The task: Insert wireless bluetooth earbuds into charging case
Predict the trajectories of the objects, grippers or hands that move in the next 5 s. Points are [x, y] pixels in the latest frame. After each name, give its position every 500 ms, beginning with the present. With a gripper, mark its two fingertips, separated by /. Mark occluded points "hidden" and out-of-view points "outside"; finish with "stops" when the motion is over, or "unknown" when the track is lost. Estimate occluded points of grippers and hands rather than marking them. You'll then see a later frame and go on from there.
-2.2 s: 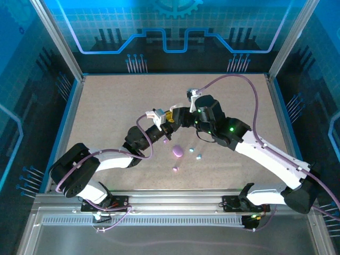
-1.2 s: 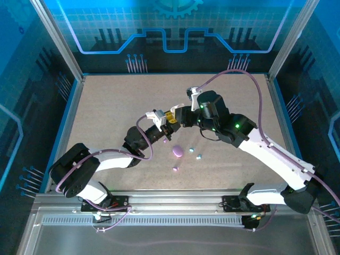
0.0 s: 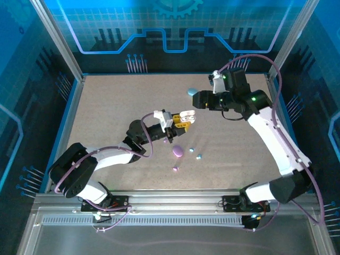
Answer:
white earbud charging case: [188, 117] [184, 115] [181, 114] [175, 116] [162, 122] [155, 126] stops
robot's left gripper: [188, 117]/[190, 121] [191, 117]/[192, 121] [188, 115]/[190, 118] [173, 113]/[175, 113] [160, 125]/[163, 124] [155, 125]/[158, 124] [148, 127]/[156, 124] [140, 116]/[149, 114] [137, 111]/[148, 110] [128, 111]/[144, 110] [133, 111]/[148, 111]
robot's right gripper: [192, 99]/[203, 101] [187, 105]/[195, 107] [197, 106]/[206, 108] [212, 112]/[222, 118] [208, 116]/[217, 122] [202, 121]/[211, 126] [191, 128]/[202, 131] [180, 146]/[190, 141] [175, 156]/[184, 146] [174, 158]/[182, 149] [175, 156]/[179, 151]

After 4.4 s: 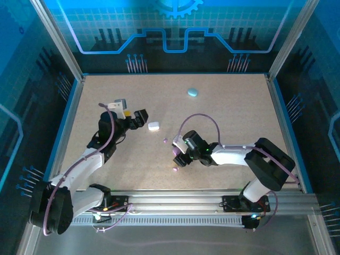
pink earbud charging case: [177, 151] [176, 151] [180, 133] [184, 125] [186, 122] [185, 115] [185, 109] [185, 107] [185, 107] [184, 109] [182, 111]
robot's left gripper: [129, 111]/[145, 110] [130, 110]/[146, 110] [155, 107]/[163, 110] [179, 117]/[184, 120] [183, 119]/[186, 121] [182, 114]/[184, 114] [183, 107]/[184, 106] [183, 106]/[184, 106] [183, 107]/[184, 106] [183, 107]/[186, 107] [181, 110]/[184, 118]
robot's right gripper: [174, 157]/[182, 148] [175, 156]/[179, 151] [178, 137]/[182, 131] [182, 129]/[185, 123] [183, 126]/[187, 119] [188, 120]/[197, 108] [188, 118]/[195, 107] [185, 113]/[191, 103] [184, 112]/[190, 104] [184, 114]/[187, 106] [185, 113]/[187, 107]

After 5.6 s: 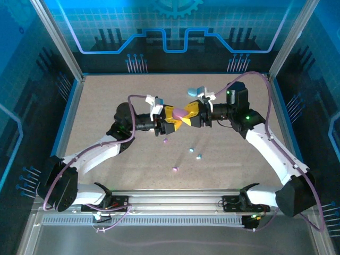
robot's left gripper: [181, 112]/[182, 121] [181, 114]/[182, 121] [181, 115]/[182, 121] [180, 116]/[181, 122] [179, 117]/[181, 123] [179, 118]/[181, 124] [180, 119]/[181, 125] [180, 118]/[181, 125] [180, 118]/[181, 128] [181, 119]/[182, 128] [181, 120]/[182, 127]

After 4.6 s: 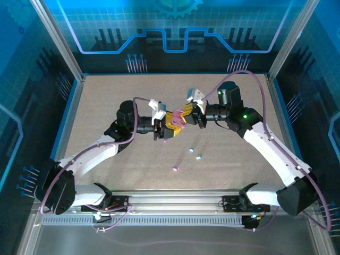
pink earbud charging case: [179, 120] [179, 118] [179, 117] [168, 110] [157, 103] [153, 101] [149, 100] stops
robot's left gripper: [181, 120]/[182, 128] [181, 120]/[182, 127] [180, 118]/[181, 125] [168, 110]/[171, 115] [158, 105]/[162, 109] [150, 102]/[155, 106] stops
robot's right gripper: [179, 114]/[180, 111] [180, 113]/[182, 107] [180, 110]/[184, 101] [196, 105]/[204, 102] [181, 154]/[187, 153] [169, 168]/[175, 163] [169, 168]/[174, 163] [171, 171]/[175, 167] [174, 167]/[176, 165] [174, 164]/[179, 162] [174, 164]/[179, 162]

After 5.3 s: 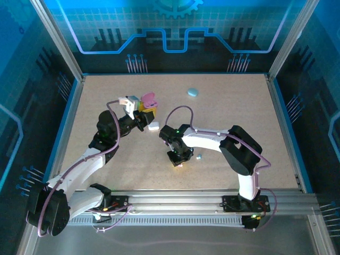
pink earbud charging case: [149, 101] [150, 101] [153, 104] [158, 107] [163, 111] [170, 116] [177, 118] [179, 118] stops
pink earbud: [180, 165] [178, 150] [179, 139] [181, 129] [182, 122] [183, 118] [183, 119] [180, 120] [178, 120] [178, 120] hidden
robot's left gripper: [150, 103]/[155, 107] [150, 103]/[155, 107] [154, 104]/[158, 108] [159, 108]/[162, 113] [164, 112]/[168, 118] [171, 117]/[174, 123] [178, 118]/[181, 124] [181, 118]/[184, 124] stops
robot's right gripper: [175, 164]/[179, 162] [174, 154]/[177, 154] [181, 125]/[182, 127] [181, 121]/[181, 123] [181, 116]/[182, 119] [182, 112]/[183, 114] [182, 113]/[183, 115] [178, 114]/[179, 115] [177, 115]/[179, 116] stops

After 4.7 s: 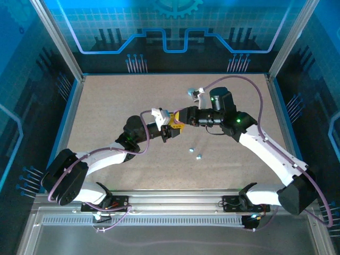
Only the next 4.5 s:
pink earbud charging case: [180, 117] [180, 117] [180, 117] [180, 117] [181, 116] [168, 107] [155, 100] [152, 100] stops
pink earbud: [177, 120] hidden hidden hidden hidden [168, 107] [158, 103] [155, 102] stops
robot's left gripper: [181, 117]/[185, 123] [181, 117]/[185, 123] [182, 118]/[185, 124] [182, 117]/[186, 124] [182, 117]/[185, 123] [172, 108]/[176, 114] [152, 99]/[158, 104] stops
robot's right gripper: [175, 115]/[177, 116] [176, 115]/[178, 116] [174, 115]/[177, 116] [175, 115]/[179, 116] [178, 114]/[183, 115] [197, 111]/[202, 112] [187, 123]/[192, 125] [158, 131]/[163, 131] [156, 136]/[160, 136] [158, 138]/[162, 137]

